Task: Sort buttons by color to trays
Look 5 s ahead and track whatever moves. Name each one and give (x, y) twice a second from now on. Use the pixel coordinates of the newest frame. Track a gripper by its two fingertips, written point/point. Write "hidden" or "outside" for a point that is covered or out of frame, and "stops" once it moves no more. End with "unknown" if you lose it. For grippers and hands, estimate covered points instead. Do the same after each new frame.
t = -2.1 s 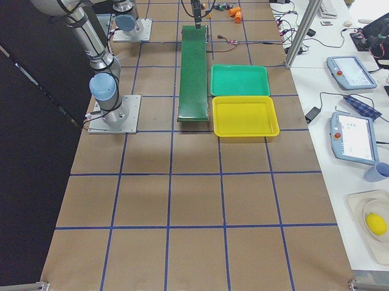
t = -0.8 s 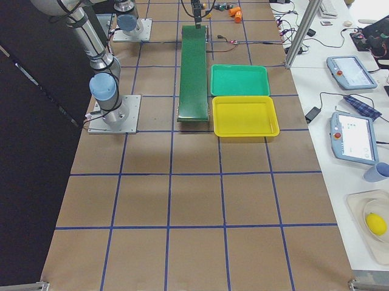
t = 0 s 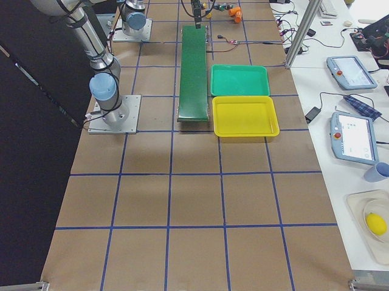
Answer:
robot's left gripper: (214, 1)/(212, 6) (213, 8)/(211, 14) (210, 13)/(209, 18) (210, 12)/(209, 18) (209, 13)/(209, 19) (210, 12)/(210, 18) (210, 12)/(210, 18) (211, 11)/(209, 17) (210, 11)/(207, 16) (209, 13)/(204, 17) (209, 14)/(203, 18)

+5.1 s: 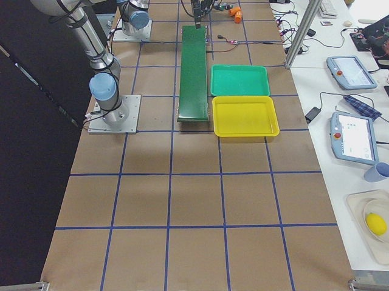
yellow push button: (202, 13) (201, 16) (200, 18) (199, 21) (198, 27) (198, 32) (198, 34) (198, 35) (198, 37) stops
robot's left gripper: (209, 14)/(203, 18) (208, 11)/(204, 15) (204, 11)/(203, 14) (199, 23)/(199, 28) (198, 29)/(199, 34) (201, 23)/(203, 30) (208, 10)/(208, 15) (205, 2)/(206, 7) (204, 4)/(204, 9) (202, 8)/(201, 12) (200, 10)/(200, 13)

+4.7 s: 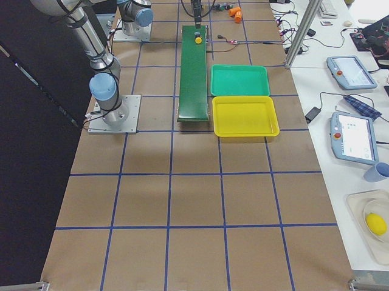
yellow push button: (198, 39) (198, 40) (198, 42) (198, 43) (198, 45) (198, 46) (198, 48) (198, 50) (198, 52) (198, 54) (198, 56)
yellow push button: (200, 6) (200, 13) (200, 20) (200, 25) (199, 28) (198, 32) (197, 33) (197, 35) (197, 37) (197, 39) (197, 40)
orange cylinder: (238, 17) (238, 17) (238, 17) (238, 17) (238, 17) (238, 17) (238, 17) (237, 17) (237, 17) (236, 18) (220, 16)
robot's left gripper: (200, 11)/(200, 13) (202, 10)/(202, 12) (203, 20)/(203, 23) (197, 29)/(198, 32) (202, 24)/(203, 30) (225, 12)/(225, 17) (241, 10)/(239, 16) (244, 14)/(241, 19) (243, 17)/(241, 22) (239, 19)/(237, 24) (228, 14)/(228, 19)

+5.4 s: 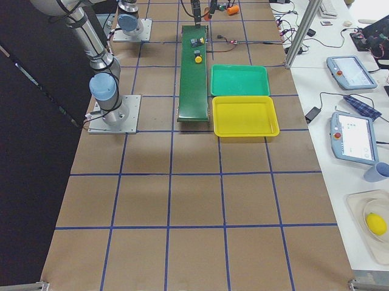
yellow push button: (198, 57) (198, 59) (198, 61) (198, 63) (198, 65) (198, 67) (198, 69) (198, 71) (198, 73) (198, 76) (198, 78)
yellow push button: (197, 42) (197, 44) (197, 45) (197, 47) (197, 49) (197, 51) (197, 53) (197, 55) (197, 57) (197, 59) (197, 61)
orange cylinder: (207, 14) (205, 20) (203, 26) (200, 32) (194, 37) (194, 39) (195, 40) (196, 41) (195, 44) (193, 47) (191, 50)
robot's left gripper: (210, 16)/(210, 21) (202, 26)/(201, 33) (202, 25)/(201, 32) (218, 8)/(217, 14) (226, 2)/(224, 7) (242, 0)/(237, 5) (249, 4)/(241, 8) (245, 9)/(237, 11) (239, 11)/(231, 13) (236, 14)/(229, 16) (237, 13)/(229, 15)
robot's right gripper: (197, 16)/(198, 28) (197, 17)/(198, 28) (197, 17)/(199, 28) (197, 17)/(199, 28) (197, 17)/(199, 28) (197, 17)/(199, 28) (197, 17)/(198, 28) (197, 16)/(198, 28) (198, 17)/(200, 29) (199, 21)/(201, 33) (198, 29)/(199, 41)

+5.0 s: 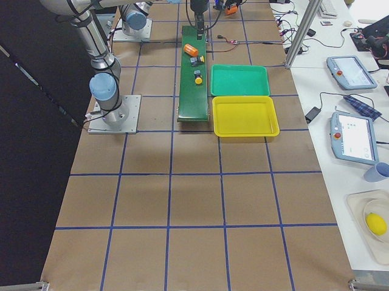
yellow push button: (198, 78) (198, 80) (198, 83) (198, 85) (198, 87) (198, 89) (199, 92) (201, 94) (214, 97) (226, 101) (233, 109)
yellow push button: (197, 61) (197, 63) (197, 64) hidden hidden hidden hidden hidden hidden (198, 79) hidden
orange cylinder: (191, 50) (191, 52) (192, 53) hidden hidden hidden hidden hidden hidden hidden (192, 66)
orange cylinder: (232, 10) (232, 11) (232, 12) (232, 12) (231, 12) (230, 12) (215, 17) (202, 23) (197, 30) (192, 36) (191, 38)
robot's left gripper: (236, 14)/(229, 15) (237, 12)/(229, 14) (235, 13)/(228, 15) (234, 14)/(230, 17) (232, 15)/(231, 18) (229, 14)/(229, 16) (221, 14)/(218, 16) (202, 25)/(197, 26) (199, 32)/(192, 33) (206, 21)/(196, 25) (210, 10)/(206, 15)
robot's right gripper: (198, 28)/(199, 40) (192, 40)/(193, 52) (189, 54)/(196, 65) (189, 66)/(203, 72) (189, 82)/(205, 83) (190, 87)/(206, 85) (193, 92)/(208, 91) (197, 95)/(204, 94) (204, 95)/(211, 94) (226, 106)/(234, 106) (225, 107)/(241, 109)

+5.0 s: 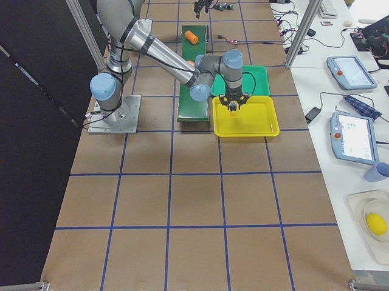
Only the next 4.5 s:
yellow push button: (233, 109) (232, 114) (232, 118) stops
yellow push button: hidden hidden (198, 87) (198, 89) (198, 91) (199, 93) (201, 94) (210, 100) (222, 110) (234, 120)
orange cylinder: (192, 65) (192, 69) (192, 72) (194, 75) (192, 77) (191, 79) (191, 82) hidden hidden hidden
orange cylinder: (191, 38) hidden hidden hidden hidden hidden hidden hidden hidden (191, 56)
green push button: (218, 7) (218, 7) (218, 7) (218, 7) (218, 8) (214, 10) (209, 12) (204, 18) (199, 25) (195, 33)
robot's left gripper: (209, 11)/(205, 16) (219, 4)/(216, 10) (220, 6)/(217, 11) (221, 6)/(218, 11) (220, 10)/(217, 15) (218, 12)/(217, 14) (211, 15)/(209, 17) (203, 25)/(198, 26) (198, 32)/(192, 34) (209, 18)/(200, 23)
robot's right gripper: (226, 108)/(242, 110) (211, 95)/(223, 105) (194, 88)/(200, 100) (191, 83)/(193, 96) (194, 85)/(196, 98) (194, 90)/(196, 101) (196, 93)/(197, 99) (212, 97)/(214, 102) (229, 105)/(231, 110) (233, 120)/(236, 126)

